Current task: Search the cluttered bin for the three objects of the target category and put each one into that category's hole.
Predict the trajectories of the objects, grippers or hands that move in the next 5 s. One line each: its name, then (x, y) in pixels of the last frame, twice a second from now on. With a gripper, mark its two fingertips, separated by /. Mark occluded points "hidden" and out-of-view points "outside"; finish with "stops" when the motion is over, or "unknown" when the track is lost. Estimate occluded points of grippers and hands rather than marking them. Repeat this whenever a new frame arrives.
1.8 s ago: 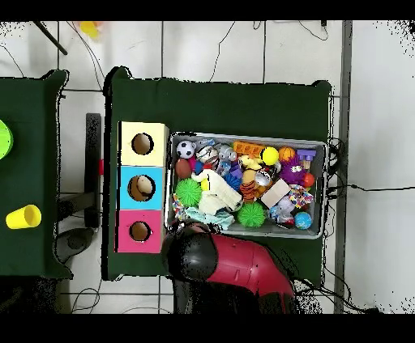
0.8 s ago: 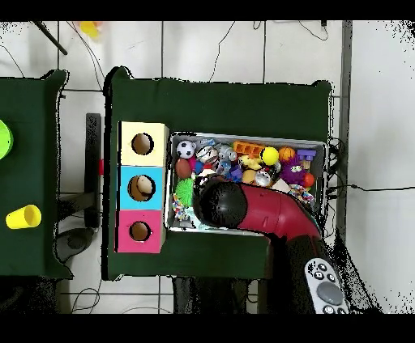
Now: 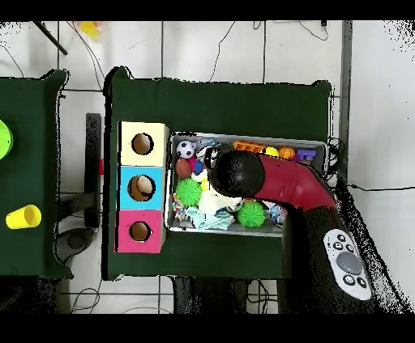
gripper: (217, 153)/(231, 154) (214, 149)/(227, 149) (216, 151)/(230, 151) (224, 153)/(238, 153) (239, 156)/(253, 157) (263, 159)/(277, 161) (261, 170)/(274, 171) (264, 175)/(276, 175) (273, 177)/(285, 178) (268, 185)/(281, 185) (272, 193)/(283, 194)

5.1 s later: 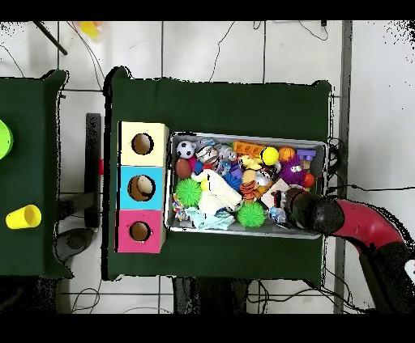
gripper: (276, 194)/(287, 195) (287, 198)/(298, 199) (288, 200)/(300, 201) (289, 199)/(301, 199) (288, 200)/(300, 200) (288, 192)/(299, 193) (289, 191)/(300, 192) (291, 191)/(291, 191) (290, 191)/(290, 191) (283, 185)/(283, 185) (257, 176)/(257, 176)

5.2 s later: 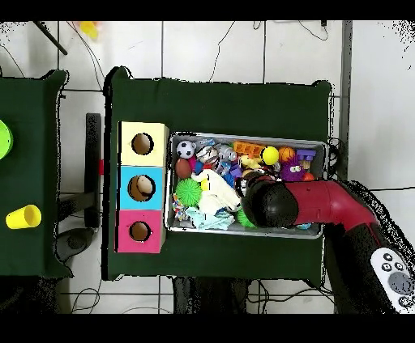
gripper: (251, 177)/(251, 177) (248, 184)/(261, 182) (262, 189)/(274, 187) (270, 197)/(282, 196) (277, 201)/(289, 201) (287, 195)/(299, 195) (296, 189)/(308, 189) (296, 182)/(307, 182) (293, 175)/(304, 175) (295, 177)/(306, 177) (304, 182)/(316, 182)

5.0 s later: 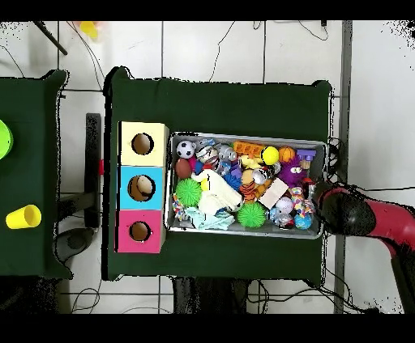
yellow plastic cup: (24, 217) (24, 217) (24, 217) (22, 217) (15, 220) hidden hidden hidden hidden hidden hidden
gripper: (304, 182)/(316, 182) (306, 185)/(318, 185) (299, 190)/(311, 190) (292, 197)/(304, 197) (286, 201)/(297, 200) (286, 198)/(298, 197) (286, 198)/(298, 197) (289, 199)/(300, 198) (293, 197)/(305, 196) (291, 192)/(303, 192) (295, 190)/(302, 189)

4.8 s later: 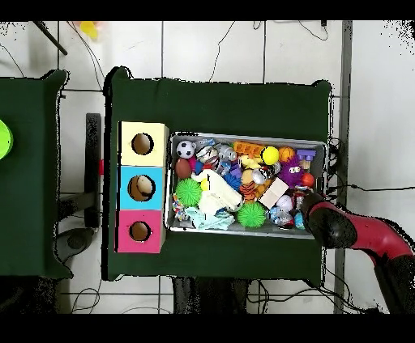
multicolored patterned cloth: (302, 197) (302, 197) (294, 197) (277, 199) (258, 201) (237, 200) (198, 201) (166, 209) (152, 211) (144, 208) (140, 199)
gripper: (292, 191)/(303, 191) (298, 188)/(298, 188) (296, 189)/(296, 189) (272, 194)/(272, 194) (246, 195)/(246, 195) (233, 195)/(233, 195) (198, 194)/(198, 194) (163, 210)/(163, 210) (150, 217)/(150, 217) (146, 211)/(146, 211) (140, 204)/(140, 204)

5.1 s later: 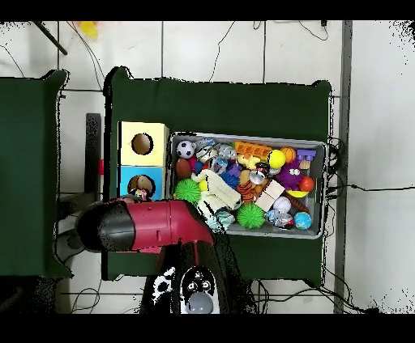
multicolored patterned cloth: (139, 197) (140, 188) (138, 179) (134, 157) (131, 140) (133, 138) (135, 139) (138, 141) hidden hidden hidden
gripper: (140, 203)/(140, 203) (138, 193)/(138, 193) (136, 185)/(136, 185) (132, 164)/(132, 164) (125, 142)/(125, 142) (130, 141)/(130, 141) (134, 144)/(134, 144) (134, 144)/(134, 144) (136, 139)/(136, 139) (138, 137)/(138, 137) (139, 136)/(139, 136)

